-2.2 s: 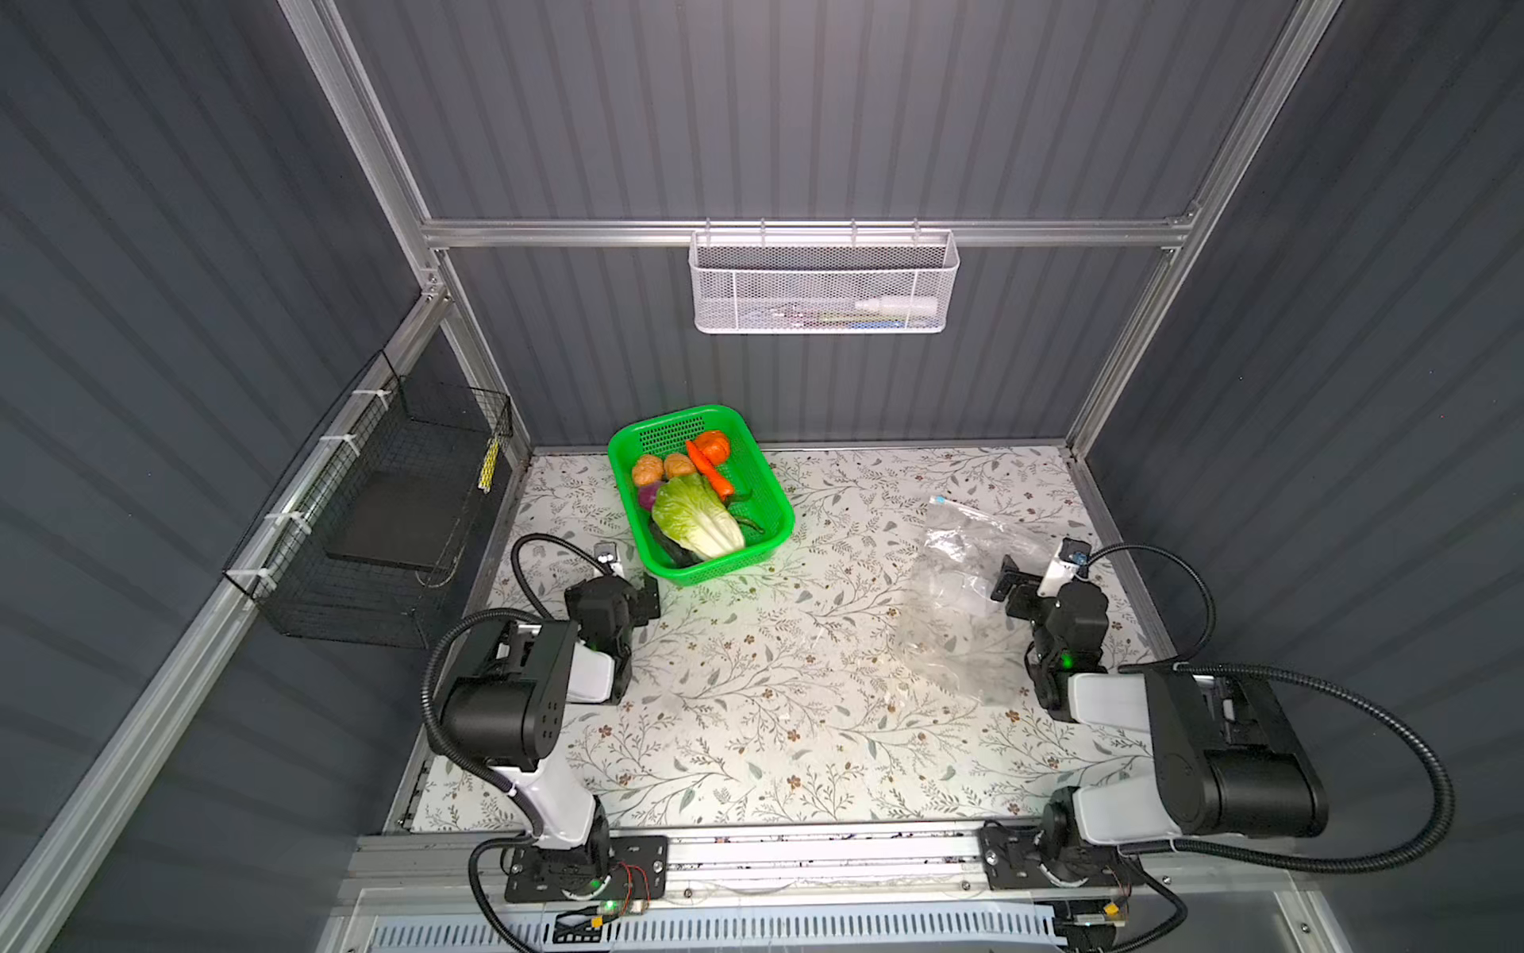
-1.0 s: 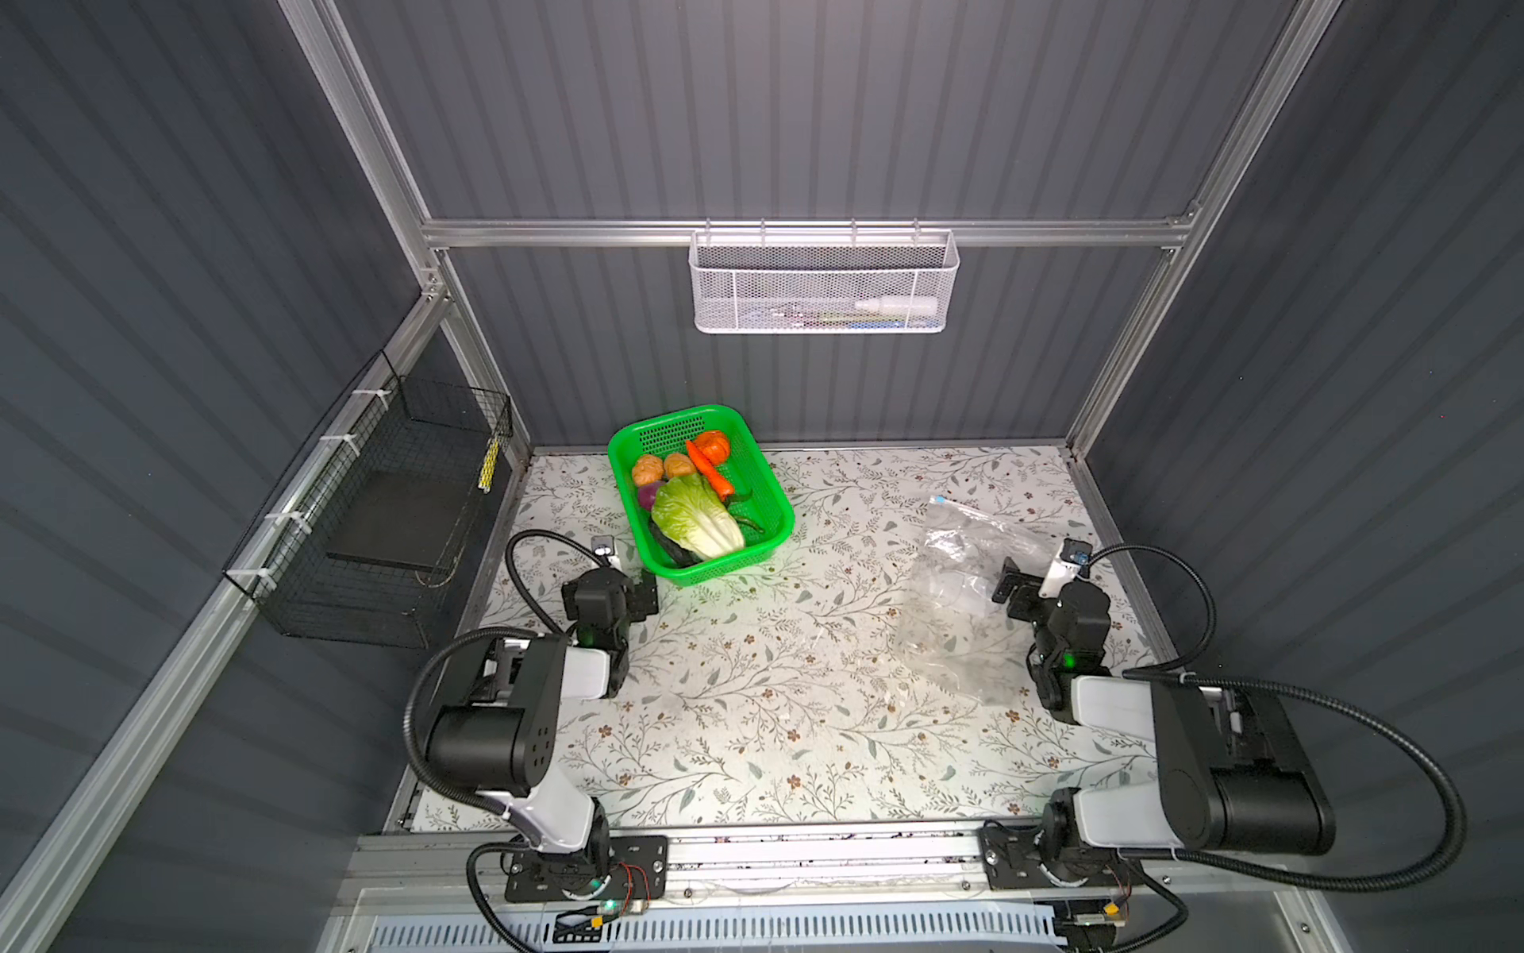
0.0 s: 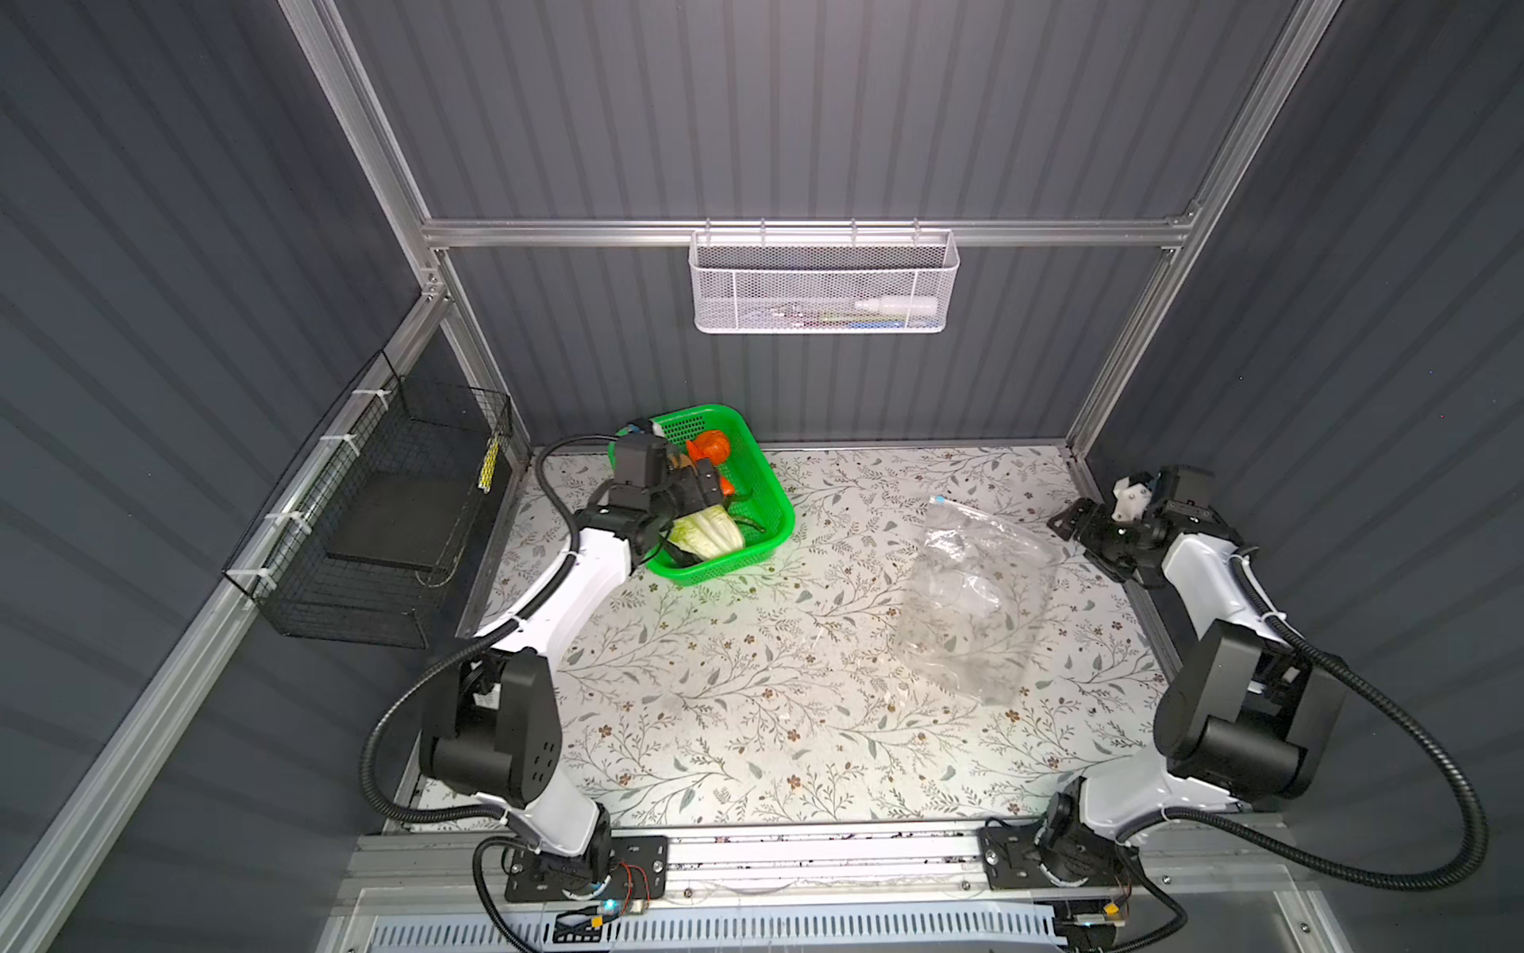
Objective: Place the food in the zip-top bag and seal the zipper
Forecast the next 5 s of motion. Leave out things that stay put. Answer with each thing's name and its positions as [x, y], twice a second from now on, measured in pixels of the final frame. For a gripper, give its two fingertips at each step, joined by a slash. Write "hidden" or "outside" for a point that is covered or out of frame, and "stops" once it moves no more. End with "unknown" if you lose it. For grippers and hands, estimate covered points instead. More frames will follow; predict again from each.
clear zip-top bag: [974, 598] [974, 598] [969, 598] [969, 561] [969, 524] [954, 477] [925, 488] [919, 493] [916, 498] [913, 509] [918, 513]
robot's left gripper: [662, 493]/[713, 473] [735, 467]/[779, 449] [765, 479]/[810, 462] [793, 470]/[837, 450] [822, 467]/[855, 430] [843, 447]/[863, 399] [866, 492]/[877, 439] [873, 496]/[885, 459] [873, 498]/[884, 459] [879, 488]/[884, 466] [892, 499]/[898, 473]
robot's right gripper: [1053, 519]/[1087, 546] [1044, 567]/[1068, 589] [1032, 568]/[1050, 585] [1040, 571]/[1040, 571] [1013, 481]/[1013, 481] [1003, 440]/[1003, 440] [957, 489]/[957, 489] [956, 490]/[956, 490] [952, 493]/[952, 493] [949, 502]/[949, 501] [947, 509]/[947, 509]

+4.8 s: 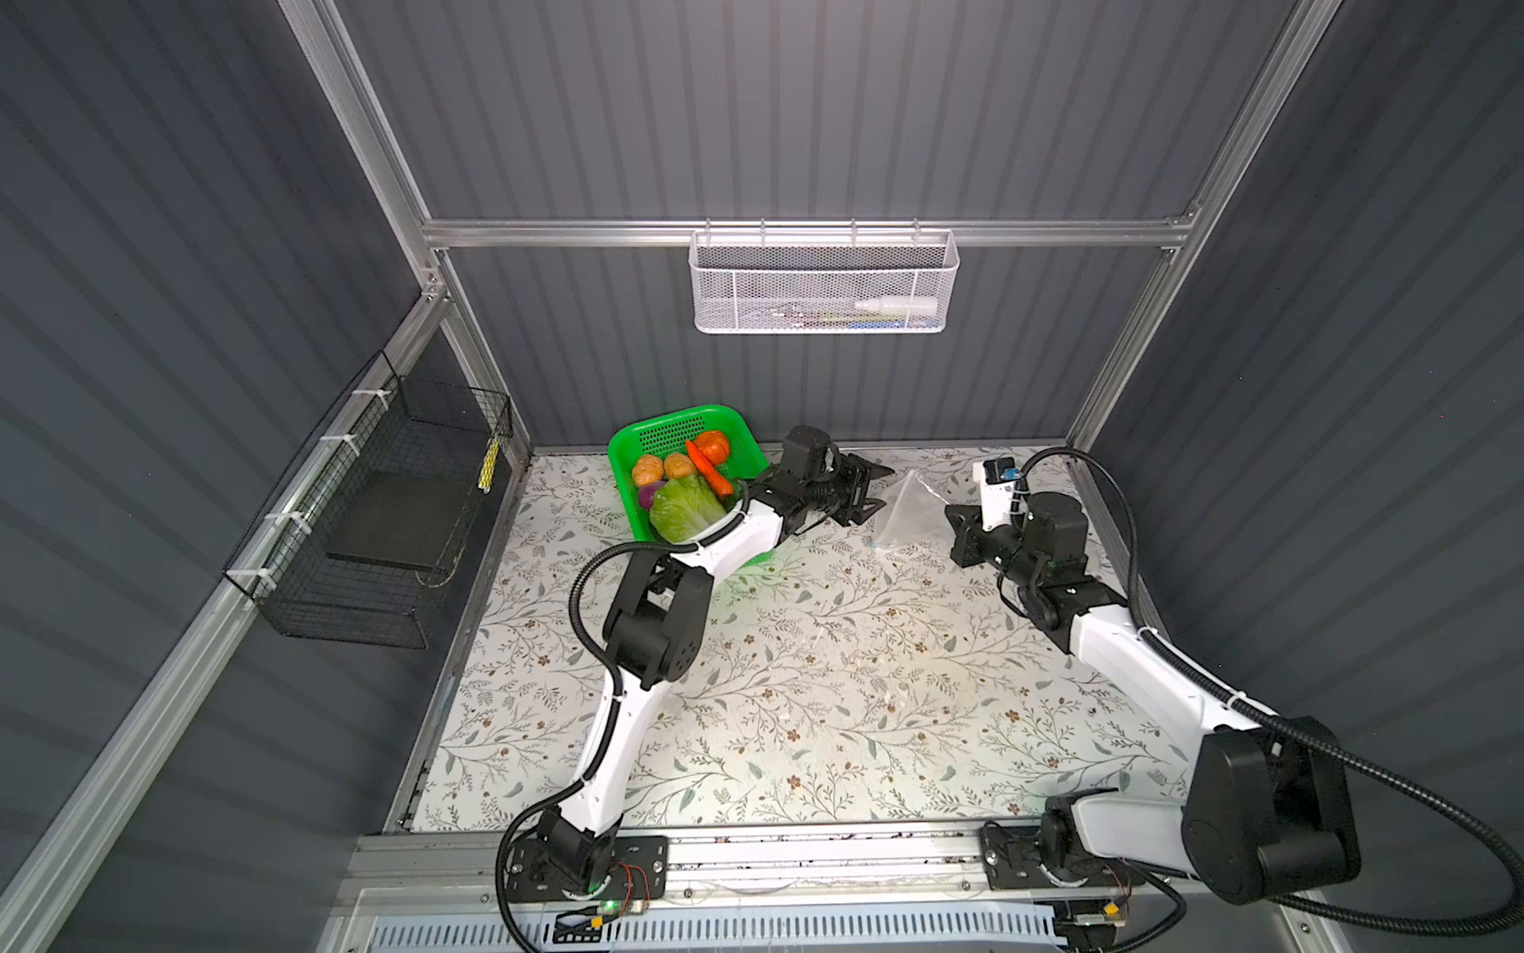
clear zip-top bag: [917, 512] [919, 515] [922, 476] [939, 491] [952, 502] [953, 498] [958, 499] [952, 498] [937, 502] [933, 503] [916, 480]
robot's left gripper: [886, 500]/[894, 470] [898, 479]/[898, 478] [882, 434]/[882, 433] [880, 437]/[881, 437] [895, 456]/[896, 456] [898, 460]/[899, 460] [897, 467]/[901, 465] [832, 462]/[869, 432] [834, 511]/[860, 476] [867, 483]/[870, 477] [876, 438]/[877, 437]
robot's right gripper: [949, 506]/[949, 506] [947, 512]/[947, 512] [935, 473]/[970, 459] [910, 461]/[938, 455] [894, 488]/[922, 486] [882, 495]/[910, 494] [898, 489]/[898, 489] [905, 494]/[905, 494] [913, 488]/[913, 488] [908, 484]/[908, 484] [904, 462]/[953, 468]

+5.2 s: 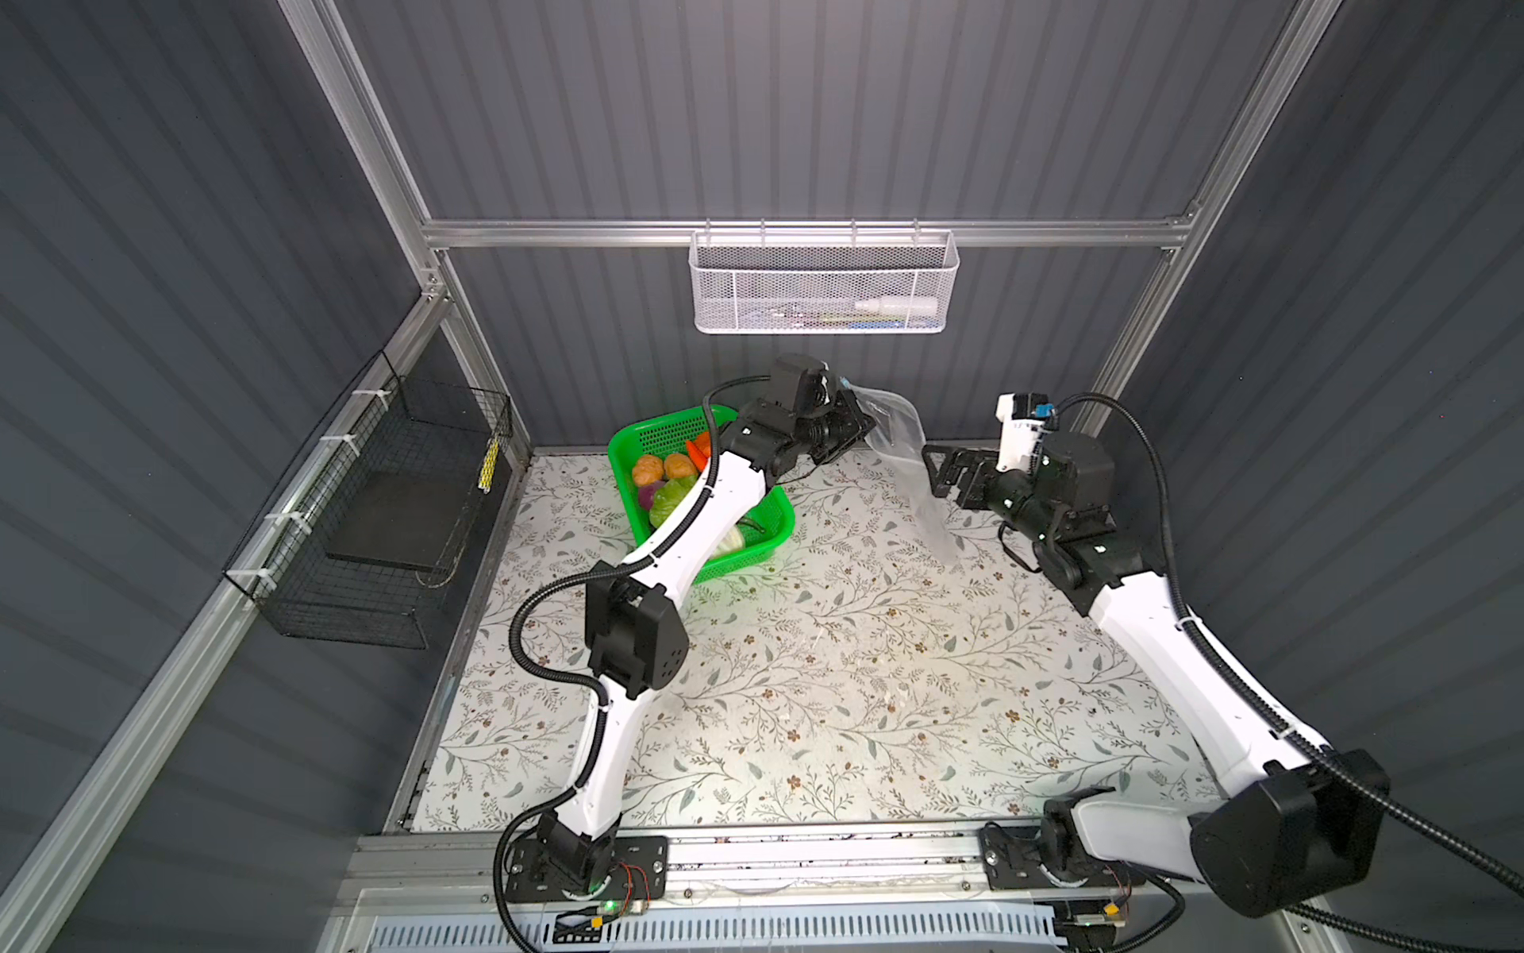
clear zip-top bag: [907, 469] [931, 493] [952, 508] [950, 502] [952, 500] [983, 523] [971, 527] [964, 525] stops
green plastic basket: [700, 493] [700, 493] [700, 493] [700, 493] [700, 493] [700, 493] [700, 493] [700, 494] [705, 510] [721, 544] [729, 556]
red-orange tomato: [712, 448] [712, 448] [712, 448] [712, 448] [712, 448] [712, 448] [712, 448] [713, 449] [723, 463] [746, 494] hidden
yellow-orange potato: [679, 467] [679, 467] [679, 467] [679, 467] [679, 467] [679, 467] [679, 467] [680, 468] [688, 481] [705, 509] hidden
robot's left gripper: [874, 423]/[875, 423] [876, 460]/[877, 460] [889, 477]/[890, 477] [894, 462]/[895, 462] [898, 464]/[899, 464] [882, 517]/[884, 517] [807, 509]/[850, 500] [755, 518]/[807, 509] [772, 552]/[819, 544] [774, 629]/[826, 628] [763, 543]/[815, 531]
robot's right gripper: [927, 449]/[978, 451] [933, 425]/[972, 432] [901, 464]/[935, 466] [898, 476]/[927, 479] [950, 472]/[950, 472] [962, 489]/[962, 489] [929, 514]/[929, 514] stops

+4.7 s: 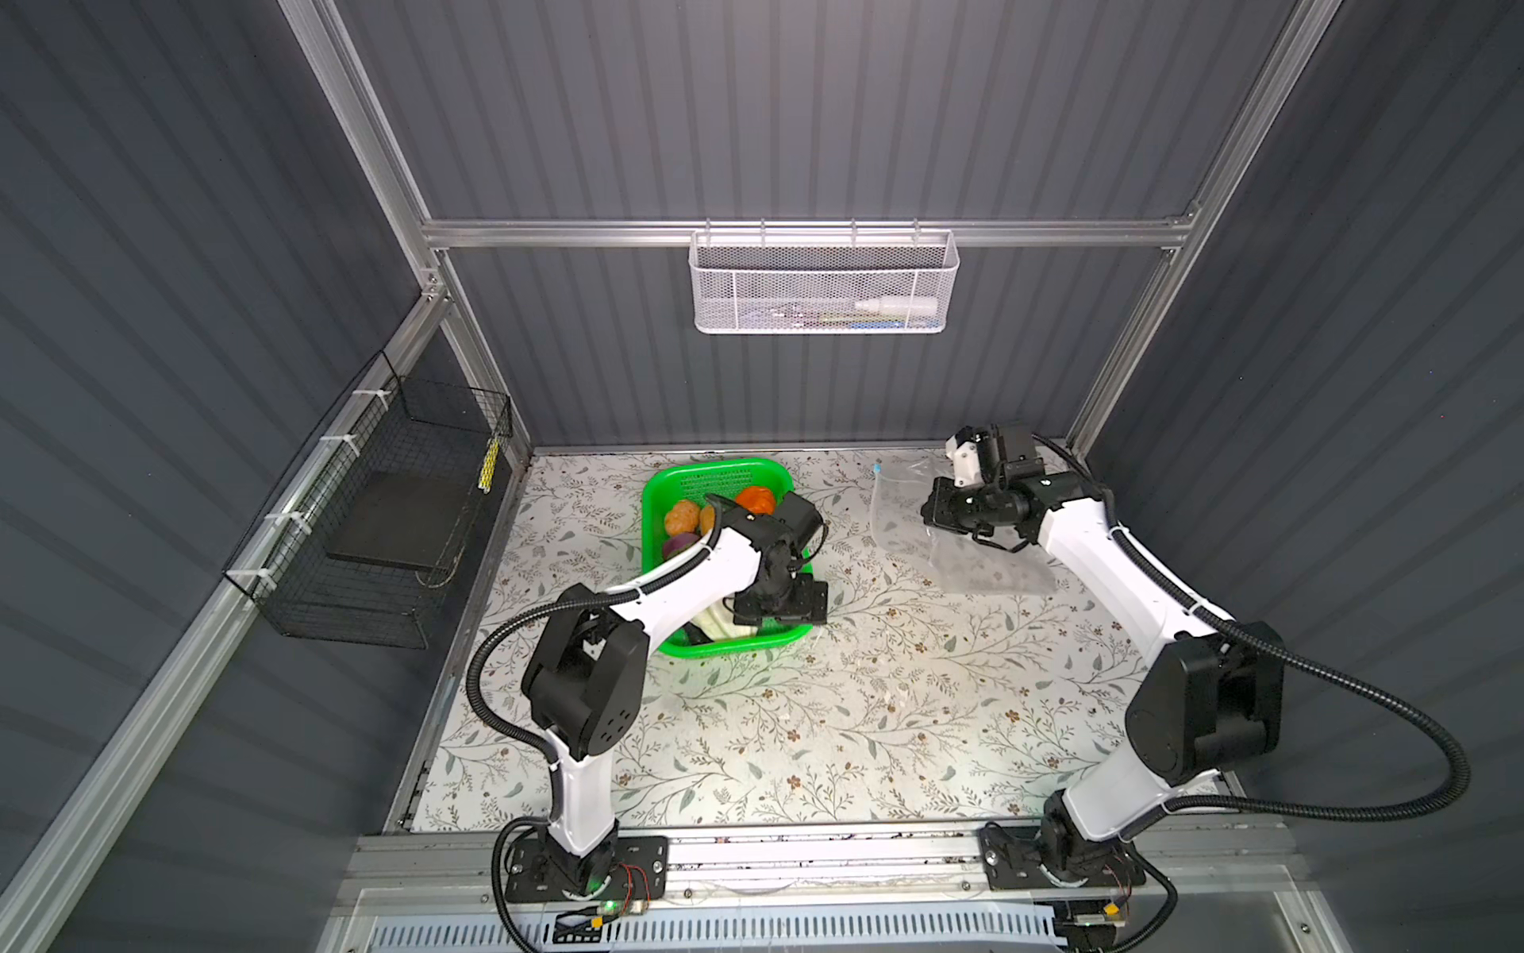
clear zip-top bag: [960, 524] [957, 520] [957, 519] [957, 519] [955, 519] [945, 517] [935, 523] [929, 527] [922, 529] [929, 560] [924, 548]
orange carrot: hidden [750, 550] [752, 554] [752, 556] [750, 558] [748, 500] [819, 445] [848, 431] [862, 443] [862, 481] [906, 537]
robot's left gripper: [761, 623]/[817, 621] [751, 519]/[792, 506] [745, 538]/[777, 525] [740, 556]/[766, 546] [741, 556]/[755, 550] [748, 487]/[763, 480] [819, 431]/[835, 424] [843, 433]/[857, 426] [860, 439]/[875, 433] [855, 477]/[875, 472] [846, 477]/[888, 463]
robot's right gripper: [924, 507]/[924, 507] [921, 502]/[921, 502] [923, 503]/[923, 503] [921, 506]/[921, 506] [920, 505]/[920, 505] [914, 496]/[914, 496] [903, 489]/[903, 489] [894, 481]/[894, 481] [888, 473]/[888, 473] [890, 472]/[890, 472] [881, 481]/[881, 481]

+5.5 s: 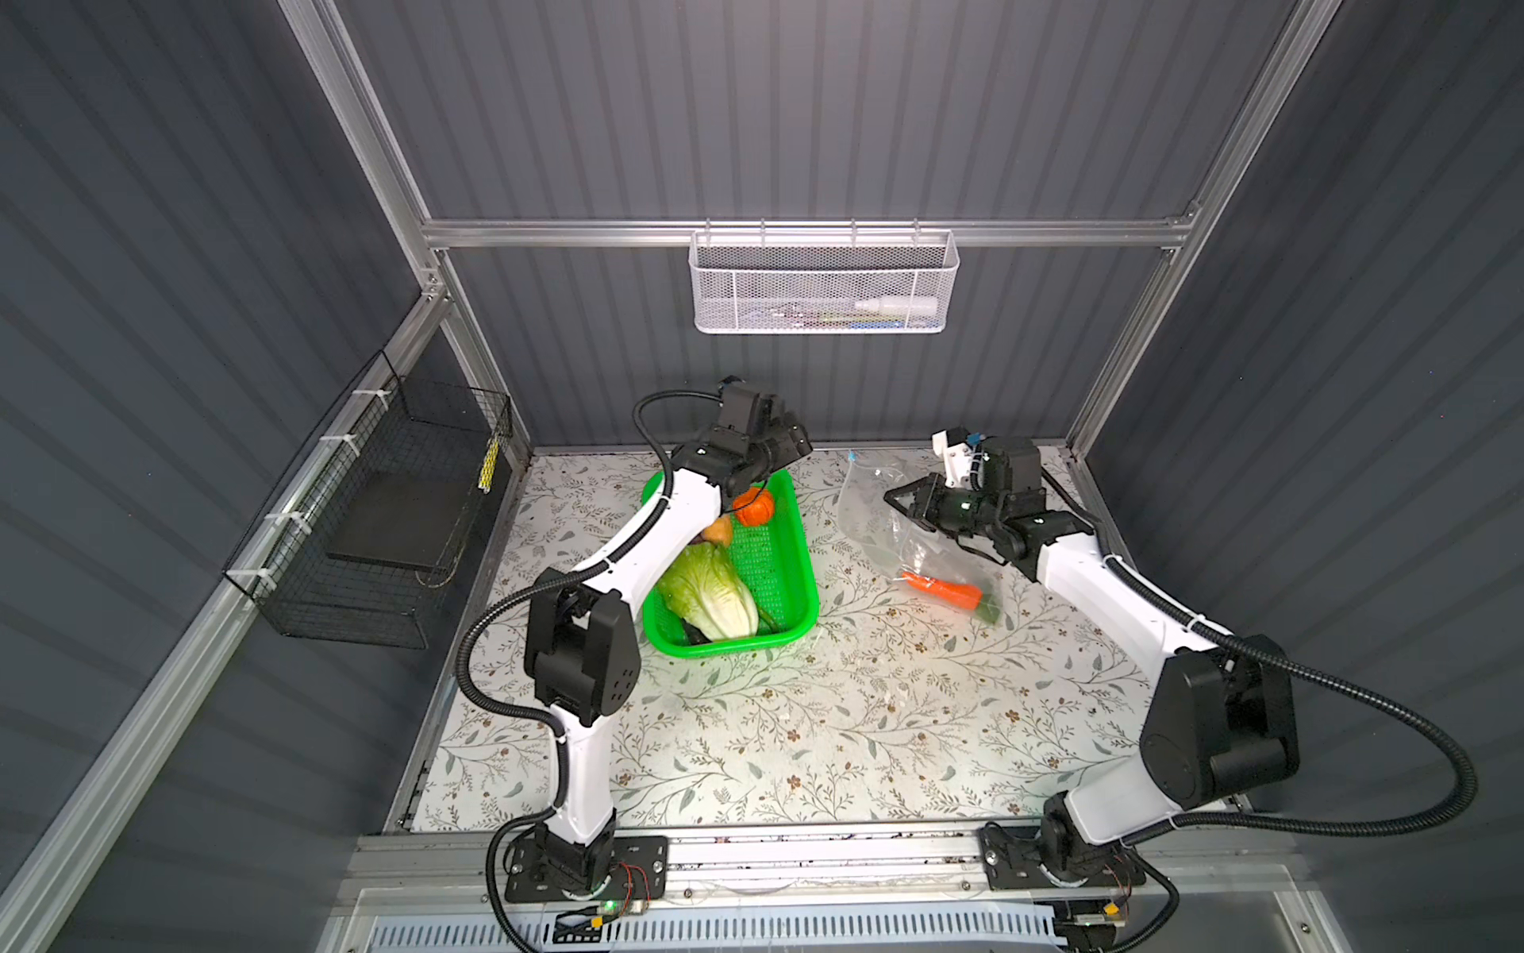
red-orange tomato: [753, 507] [754, 508] [756, 509] [757, 510] [757, 508] [755, 492] [753, 472] [869, 467] [867, 491] [860, 500] [967, 560]
robot's left gripper: [768, 454]/[808, 433] [733, 491]/[778, 475] [731, 508]/[774, 494] [732, 511]/[774, 498] [735, 511]/[771, 501] [731, 510]/[767, 498] [736, 475]/[772, 458] [838, 473]/[874, 459] [846, 498]/[881, 484] [832, 500]/[879, 482] [826, 498]/[876, 477]

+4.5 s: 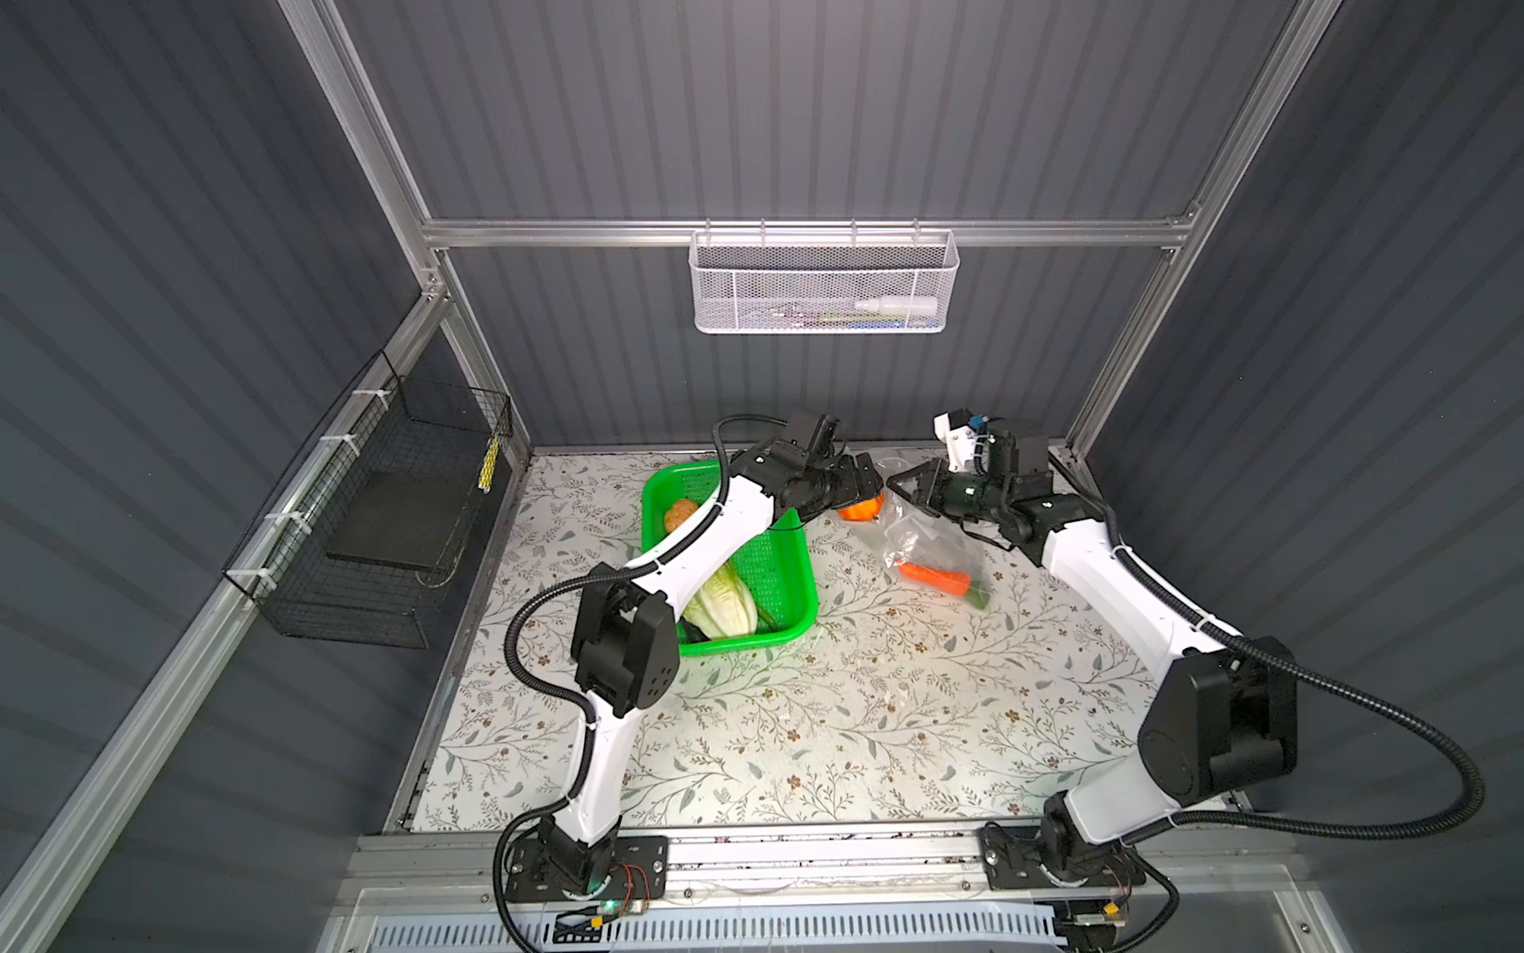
red-orange tomato: [860, 500] [967, 560] [941, 555] stops
yellow-orange potato: hidden hidden [714, 527] [714, 527] [716, 529] [720, 535] [724, 536] [724, 530] [757, 499] [809, 482] [853, 495]
robot's left gripper: [832, 500]/[879, 482] [826, 498]/[876, 477] [765, 461]/[817, 438] [683, 485]/[737, 470] [691, 528]/[736, 518] [705, 531]/[747, 520] [708, 536]/[743, 528] [712, 534]/[737, 528] [718, 462]/[742, 453] [820, 469]/[842, 458] [848, 486]/[871, 476]

